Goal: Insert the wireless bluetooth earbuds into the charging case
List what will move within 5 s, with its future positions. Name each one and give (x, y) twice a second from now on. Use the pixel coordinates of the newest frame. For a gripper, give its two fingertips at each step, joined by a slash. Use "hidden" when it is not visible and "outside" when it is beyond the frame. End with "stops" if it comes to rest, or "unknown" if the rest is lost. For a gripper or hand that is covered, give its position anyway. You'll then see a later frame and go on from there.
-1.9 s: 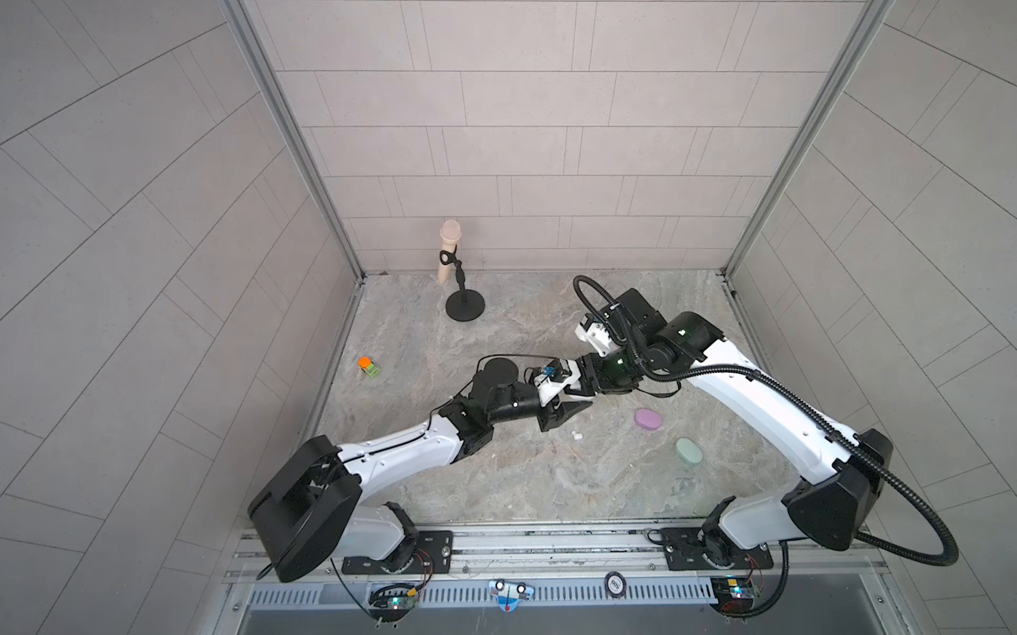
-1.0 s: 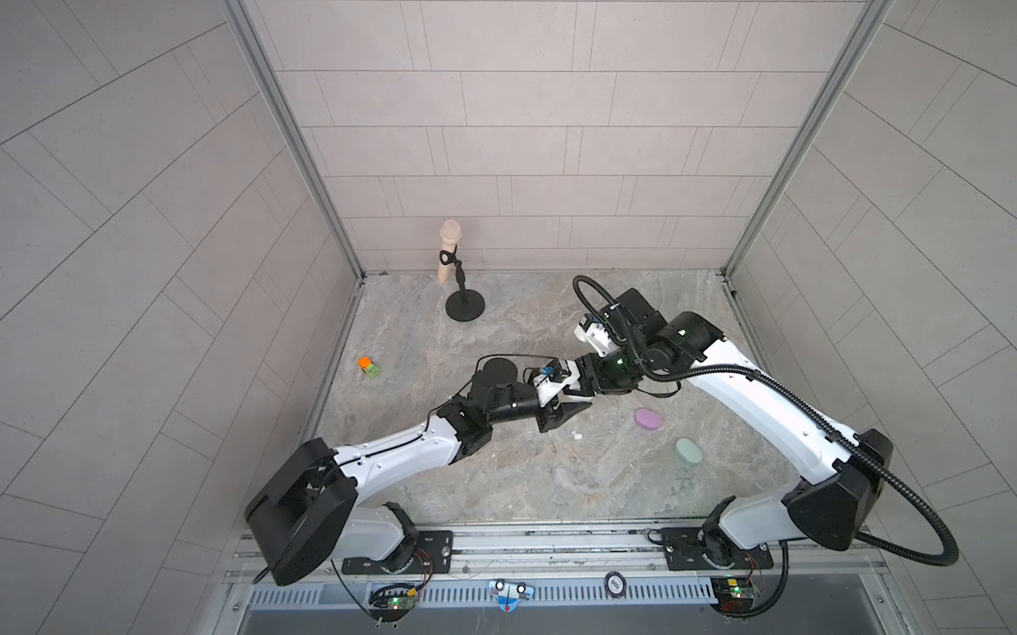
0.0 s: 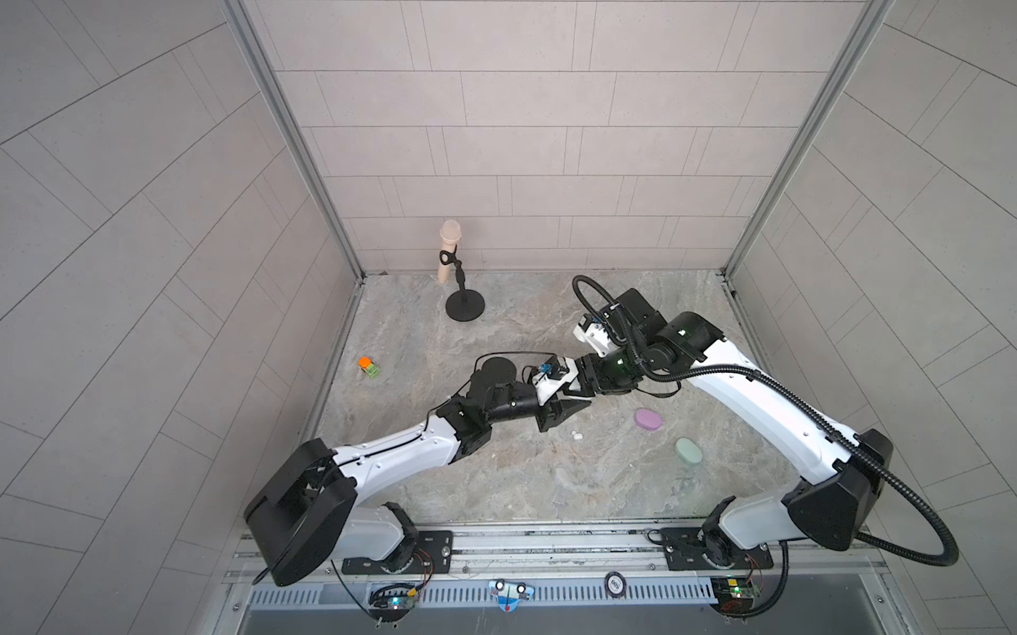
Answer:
white charging case: (577, 387) (577, 392) (577, 397) (577, 404) (575, 405) (574, 405) (573, 405) (556, 402) (540, 398) (535, 394) (532, 392)
left gripper: (591, 402)/(580, 386) (589, 406)/(579, 390) (588, 411)/(578, 395) (588, 418)/(578, 400) (586, 419)/(577, 402) (585, 420)/(575, 402) (585, 424)/(576, 406) (571, 420)/(559, 405) (556, 416)/(542, 403) (551, 411)/(536, 399) (548, 408)/(532, 397)
right gripper: (563, 391)/(566, 378) (568, 384)/(571, 375) (577, 383)/(580, 377) (592, 402)/(597, 398) (582, 421)/(587, 413) (579, 412)/(584, 406) (580, 394)/(587, 391) (582, 402)/(590, 403) (585, 410)/(593, 414) (571, 426)/(579, 430) (560, 436)/(568, 439)

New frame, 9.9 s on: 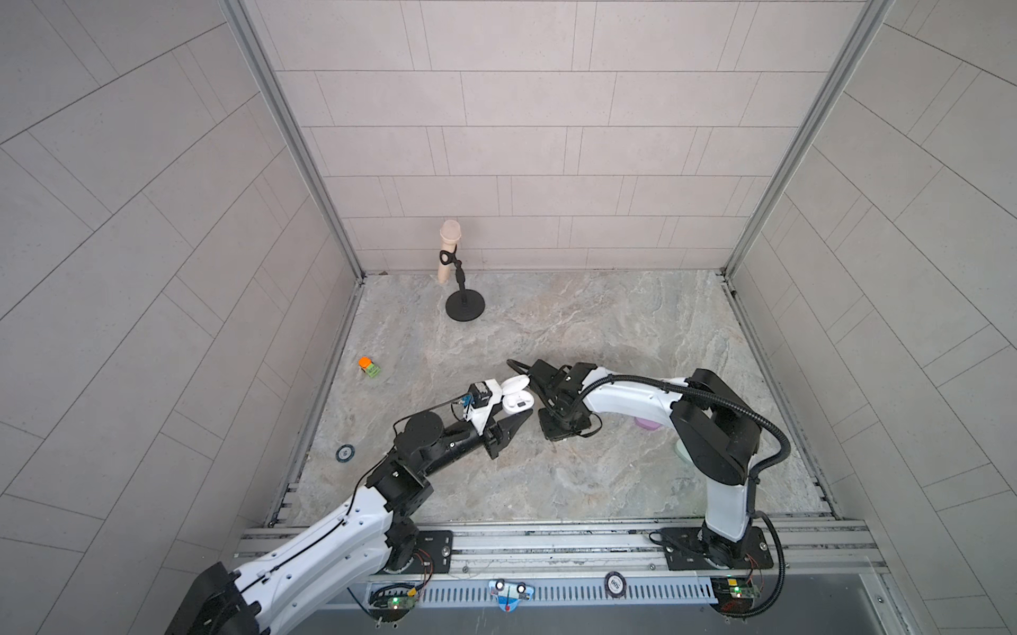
white charging case: (516, 395) (516, 395) (529, 395) (566, 384) (585, 376) (594, 381) (594, 380) (594, 379) (596, 379) (596, 378) (578, 375)
left gripper: (532, 410)/(516, 398) (532, 410)/(516, 398) (545, 411)/(529, 400) (578, 403)/(567, 389) (597, 398)/(587, 382) (605, 403)/(595, 387) (605, 403)/(596, 387) (605, 402)/(596, 386) (607, 403)/(597, 387) (607, 401)/(597, 385) (590, 396)/(579, 381)
right gripper: (548, 440)/(558, 440) (556, 437)/(561, 437) (585, 398)/(588, 402) (605, 383)/(607, 386) (605, 380)/(607, 384) (598, 378)/(600, 381) (596, 379)/(598, 382) (595, 381)/(596, 384) (593, 382)/(595, 385) (590, 383)/(592, 384) (588, 399)/(590, 400)

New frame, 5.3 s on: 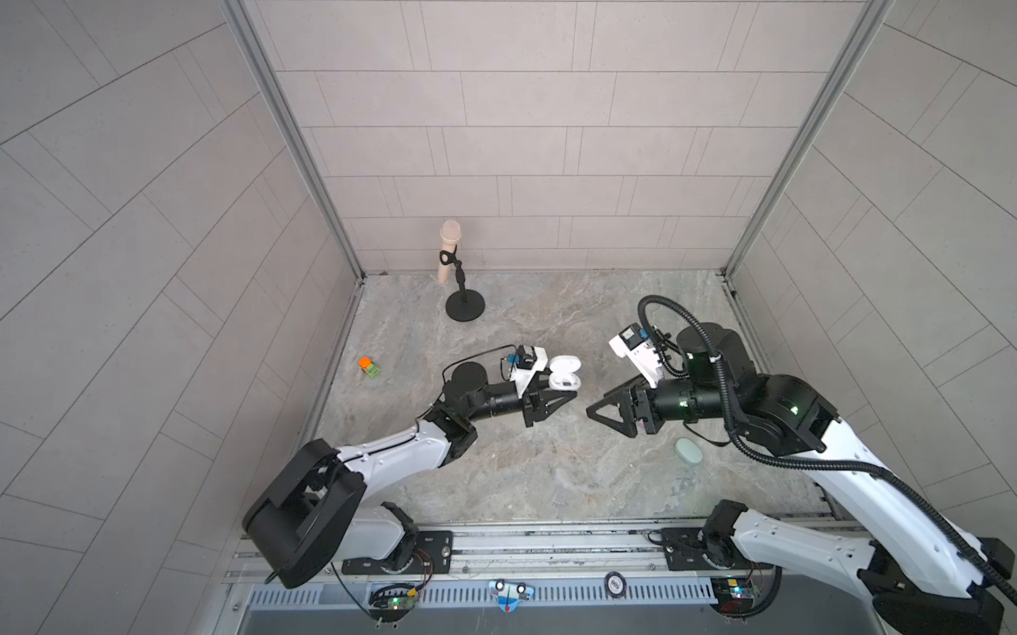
white charging case: (564, 373) (518, 337) (509, 311) (507, 303) (507, 302) (507, 302) (507, 301) (506, 300) (504, 300) (505, 300) (502, 308)
white earbud: (567, 383) (524, 344) (515, 318) (513, 309) (514, 308) (515, 308) (515, 308) (513, 306) (510, 306) (512, 308) (510, 315)
left gripper: (577, 394)/(566, 379) (534, 352)/(518, 341) (525, 326)/(509, 316) (522, 318)/(507, 307) (523, 317)/(508, 306) (524, 317)/(508, 306) (524, 317)/(508, 306) (522, 316)/(506, 305) (520, 316)/(504, 305) (521, 317)/(505, 306) (519, 324)/(503, 313)
right gripper: (586, 411)/(590, 411) (536, 457)/(542, 457) (484, 476)/(493, 478) (460, 469)/(470, 474) (457, 455)/(470, 461) (465, 438)/(479, 446) (498, 421)/(507, 426) (501, 425)/(510, 429) (480, 437)/(488, 441) (496, 433)/(504, 436) (516, 433)/(524, 437)

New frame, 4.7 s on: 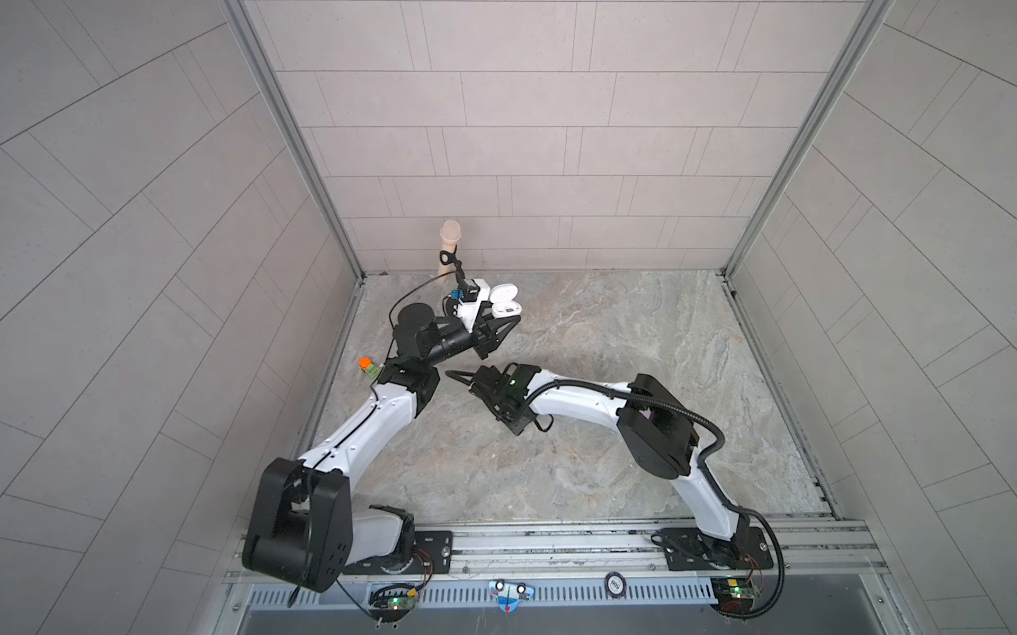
white charging case: (505, 300) (501, 313) (478, 332) (466, 341) (458, 338) (454, 337) (450, 337) (454, 338) (476, 342) (498, 347) (524, 356)
white earbud: (512, 308) (508, 319) (486, 338) (474, 346) (466, 343) (462, 342) (458, 341) (462, 341) (483, 348) (505, 355) (520, 360)
left gripper: (521, 317)/(505, 306) (518, 329)/(502, 317) (497, 344)/(478, 337) (485, 352)/(464, 346) (477, 348)/(456, 344) (473, 347)/(452, 344) (469, 346)/(449, 343) (473, 347)/(453, 344) (494, 354)/(475, 348) (516, 361)/(498, 352) (541, 371)/(524, 361)
right gripper: (510, 432)/(518, 435) (520, 433)/(528, 438) (540, 425)/(548, 430) (512, 411)/(521, 414) (508, 411)/(521, 408) (508, 413)/(519, 410) (507, 414)/(517, 412) (513, 414)/(519, 414) (535, 396)/(540, 398) (557, 377)/(561, 381) (565, 365)/(568, 370)

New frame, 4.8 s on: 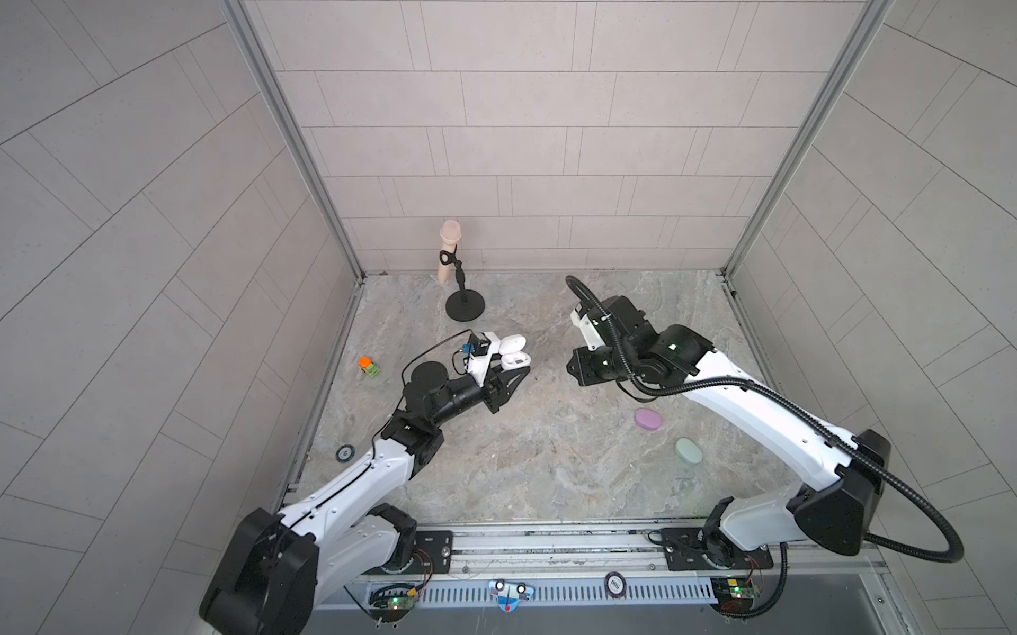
white charging case: (513, 352) (536, 359) (558, 366) (559, 366) (559, 365) (559, 364) (559, 364) (560, 366) (561, 368) (565, 380) (563, 381)
white earbud: (520, 360) hidden hidden hidden hidden hidden hidden hidden (567, 378) hidden hidden
left gripper: (531, 367)/(513, 357) (552, 375)/(536, 365) (574, 384)/(559, 373) (575, 384)/(561, 373) (575, 384)/(561, 372) (574, 383)/(560, 371) (574, 383)/(559, 371) (575, 385)/(560, 373) (577, 387)/(562, 375) stops
right gripper: (567, 367)/(570, 371) (562, 364)/(564, 368) (557, 361)/(558, 365) (550, 361)/(551, 366) (544, 363)/(545, 367) (544, 363)/(546, 367) (548, 364)/(549, 368) (557, 358)/(559, 362) (571, 345)/(574, 350) (559, 358)/(562, 361) (559, 378)/(562, 380)

